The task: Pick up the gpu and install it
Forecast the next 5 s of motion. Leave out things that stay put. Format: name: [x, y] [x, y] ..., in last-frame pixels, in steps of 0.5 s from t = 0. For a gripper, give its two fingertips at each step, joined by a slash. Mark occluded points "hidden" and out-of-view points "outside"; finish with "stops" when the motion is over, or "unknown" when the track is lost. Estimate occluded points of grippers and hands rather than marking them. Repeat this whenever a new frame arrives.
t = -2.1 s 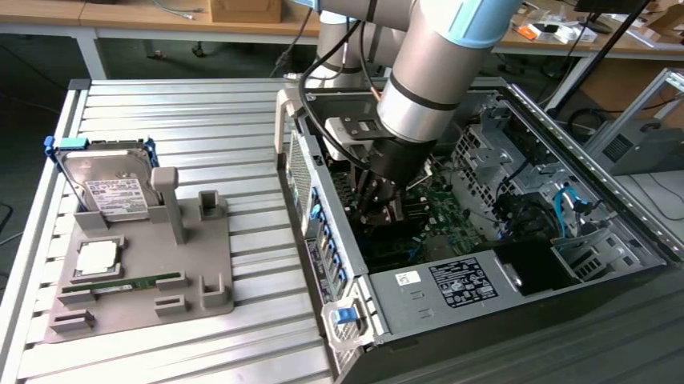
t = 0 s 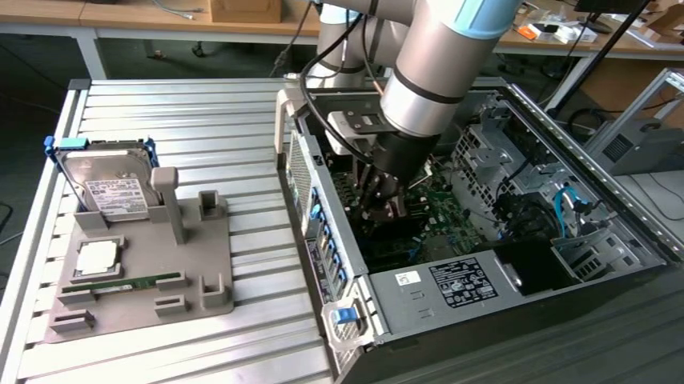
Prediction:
gripper: [360, 221]/[361, 221] [373, 219]/[373, 219] [373, 216]/[374, 217] [373, 216]/[373, 217] [373, 217]/[373, 217] [373, 218]/[373, 218] [372, 219]/[372, 219] [372, 219]/[372, 220] [370, 220]/[370, 220] stops

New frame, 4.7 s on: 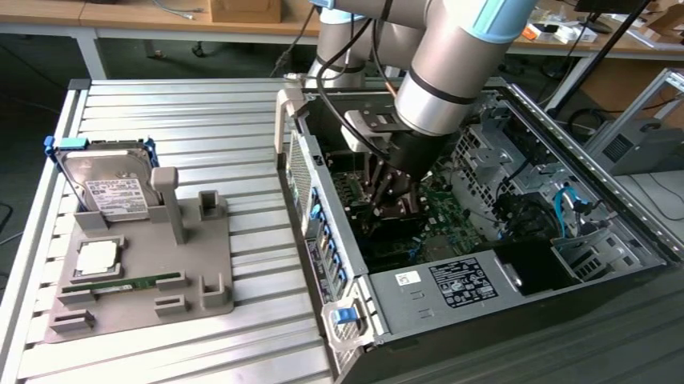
gripper: [366, 220]/[366, 221] [366, 220]/[366, 221] [366, 220]/[366, 220] [366, 215]/[367, 216] [366, 210]/[367, 210] [359, 211]/[359, 211] [353, 211]/[353, 212] [353, 210]/[353, 210] [351, 207]/[351, 207] [348, 207]/[348, 208] [345, 208]/[345, 208]

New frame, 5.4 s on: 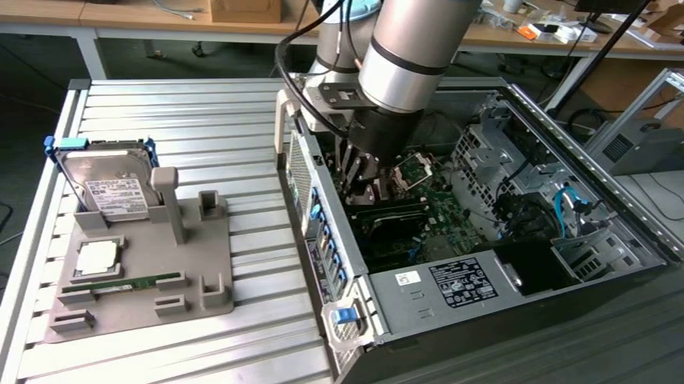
gripper: [341, 208]/[341, 208] [339, 208]/[339, 209] [336, 209]/[337, 209] [338, 209]/[338, 210] [339, 209]/[339, 210] [345, 209]/[345, 210] [352, 210]/[352, 210] [358, 212]/[358, 212] [365, 213]/[366, 213] stops

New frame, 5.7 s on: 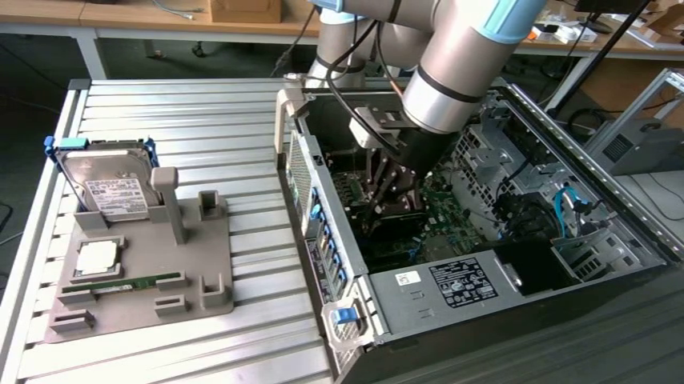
gripper: [369, 218]/[369, 218] [367, 219]/[367, 219] [362, 220]/[362, 220] [360, 220]/[360, 221] [359, 221]/[359, 221] [353, 222]/[353, 222] [347, 223]/[347, 223] [344, 223]/[345, 223] [345, 222]/[345, 222] [348, 214]/[348, 214] [352, 212]/[352, 213]

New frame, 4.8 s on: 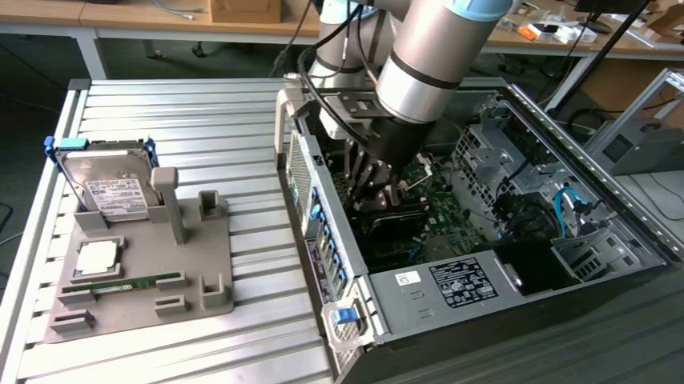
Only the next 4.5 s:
gripper: [349, 213]/[349, 213] [361, 211]/[361, 212] [374, 210]/[374, 210] [386, 208]/[387, 209] [402, 206]/[402, 207] [414, 204]/[414, 205] [417, 204]/[417, 204] [420, 204]/[420, 204] [426, 204]/[426, 205] [431, 204]/[431, 204]

